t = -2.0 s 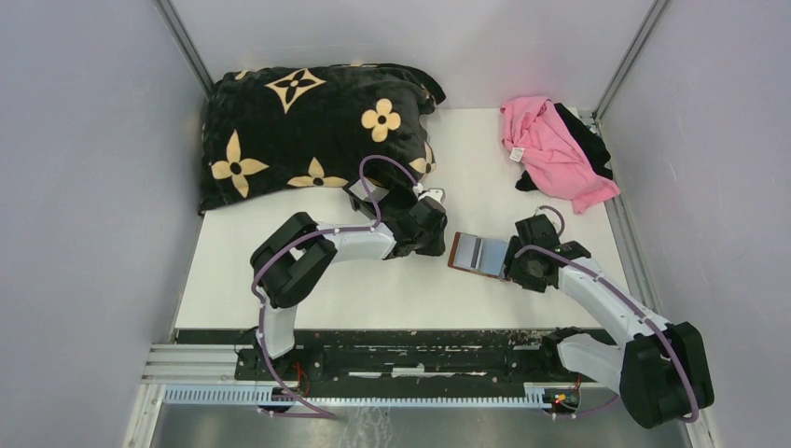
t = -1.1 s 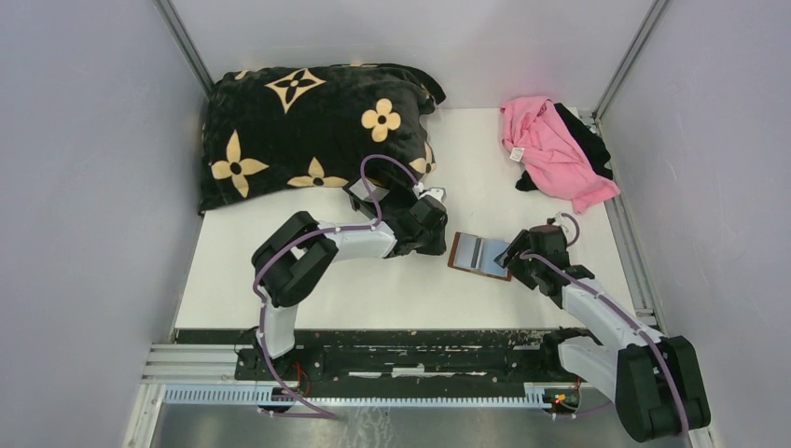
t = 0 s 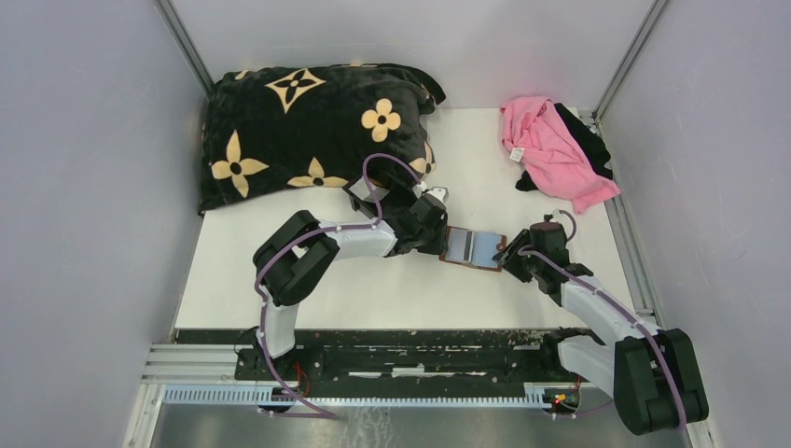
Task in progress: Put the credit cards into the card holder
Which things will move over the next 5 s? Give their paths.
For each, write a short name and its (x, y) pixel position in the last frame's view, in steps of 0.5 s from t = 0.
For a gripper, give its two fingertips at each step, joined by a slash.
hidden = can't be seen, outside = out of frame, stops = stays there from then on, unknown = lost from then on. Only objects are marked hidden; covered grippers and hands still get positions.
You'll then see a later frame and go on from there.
robot's left gripper: (439, 252)/(444, 253) (439, 252)/(444, 253) (439, 252)/(444, 253) (440, 250)/(445, 251) (440, 253)/(444, 253) (441, 256)/(445, 256) (441, 256)/(445, 257) (442, 255)/(446, 255) (452, 244)/(456, 244) (466, 241)/(470, 242) (469, 248)/(473, 249)
robot's right gripper: (493, 257)/(501, 264) (489, 245)/(496, 250) (483, 246)/(488, 249) (483, 247)/(483, 247) (484, 250)/(484, 250) (484, 252)/(484, 252) (484, 253)/(484, 253) (484, 254)/(484, 254) (484, 255)/(484, 255) (470, 259)/(470, 259) (467, 260)/(477, 265)

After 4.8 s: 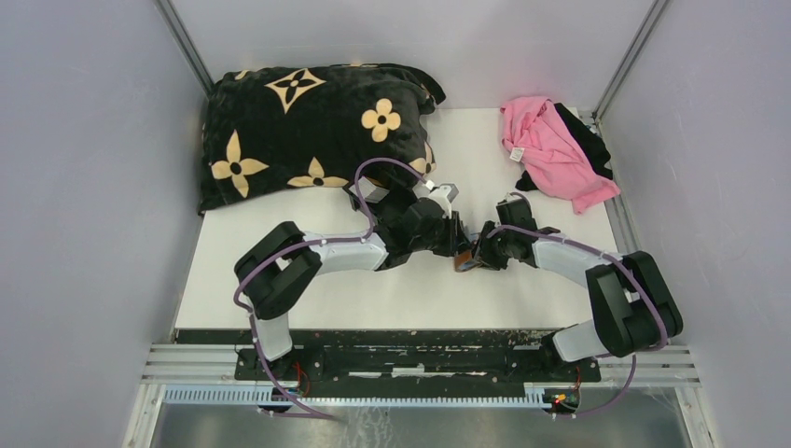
brown leather card holder: (468, 250) (468, 249) (468, 249) (466, 248) (461, 247) (456, 247) (451, 246) (447, 245) (442, 244) (437, 243) (432, 242)
robot's left gripper: (468, 245)/(472, 245) (472, 254)/(476, 255) (470, 256)/(474, 257) (460, 261)/(464, 262) (452, 264)/(456, 265) (447, 263)/(451, 264) (452, 243)/(457, 244) (449, 250)/(454, 252) (450, 250)/(455, 251) (445, 245)/(449, 246) (441, 244)/(446, 245)
robot's right gripper: (467, 260)/(473, 263) (473, 263)/(485, 268) (479, 260)/(492, 264) (479, 259)/(492, 262) (477, 261)/(491, 261) (477, 252)/(492, 251) (473, 248)/(489, 247) (472, 250)/(488, 248) (474, 250)/(490, 249) (471, 245)/(487, 245) (468, 235)/(483, 236)

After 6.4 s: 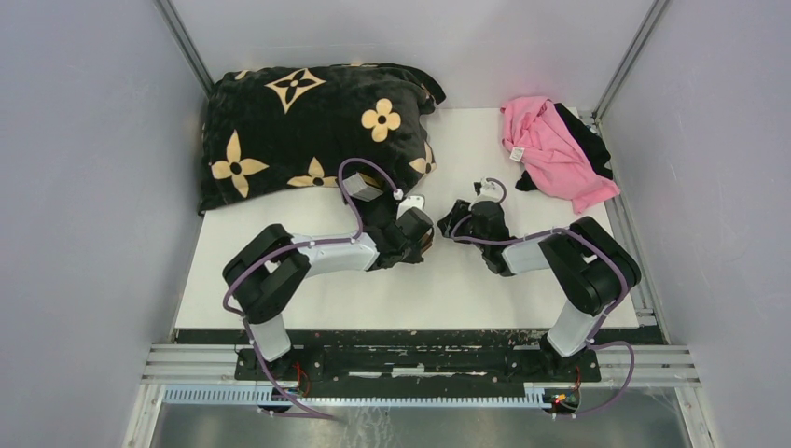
robot's left gripper: (412, 249)/(418, 250) (396, 242)/(406, 243) (383, 239)/(393, 239) (373, 249)/(382, 249) stops
robot's right gripper: (438, 223)/(451, 225) (433, 231)/(445, 234) (422, 222)/(434, 231) (414, 220)/(423, 232) (415, 224)/(423, 238) (414, 221)/(420, 235) (416, 227)/(423, 241) (412, 222)/(418, 236) (404, 216)/(410, 229) (406, 224)/(406, 224) (420, 227)/(420, 227)

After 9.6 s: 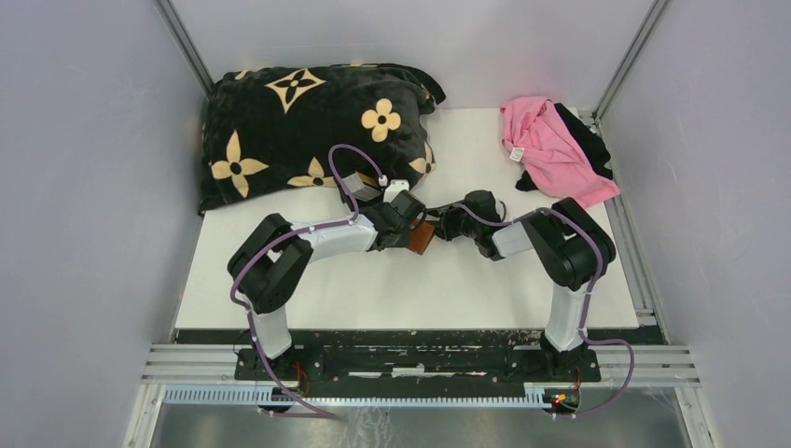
robot's left gripper: (392, 236)/(401, 237) (391, 236)/(400, 236) (390, 238)/(399, 238) (388, 240)/(397, 241) (378, 243)/(386, 243) stops
robot's right gripper: (423, 212)/(424, 221) (414, 204)/(415, 210) (414, 202)/(414, 207) (422, 207)/(423, 213) (423, 216)/(425, 222) (430, 249)/(433, 255) (442, 238)/(449, 246) (436, 235)/(446, 239) (427, 232)/(437, 236) (418, 229)/(426, 234) (418, 235)/(418, 235)

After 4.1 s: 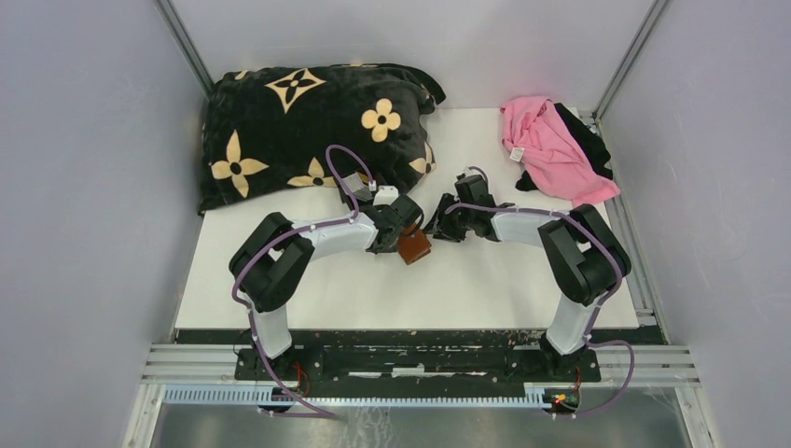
brown leather card holder: (413, 245) (410, 246) (408, 248) (416, 242) (418, 237) (419, 234) (422, 235) (425, 236) (436, 240) (448, 244) (456, 246)
robot's left gripper: (374, 244)/(383, 244) (375, 244)/(384, 244) (376, 244)/(385, 244) (381, 246)/(390, 246) (388, 246)/(397, 246) (394, 241)/(403, 242) (401, 235)/(410, 235) (406, 234)/(415, 234) (419, 229)/(428, 230) (431, 229)/(440, 230) (440, 233)/(449, 234)
robot's right gripper: (424, 230)/(434, 235) (414, 232)/(421, 235) (421, 237)/(421, 237) (428, 236)/(428, 236) (424, 217)/(424, 217) (425, 222)/(425, 222) (429, 227)/(429, 228) (434, 228)/(434, 234) (448, 231)/(450, 239) (461, 247)/(467, 256) (474, 244)/(482, 253)

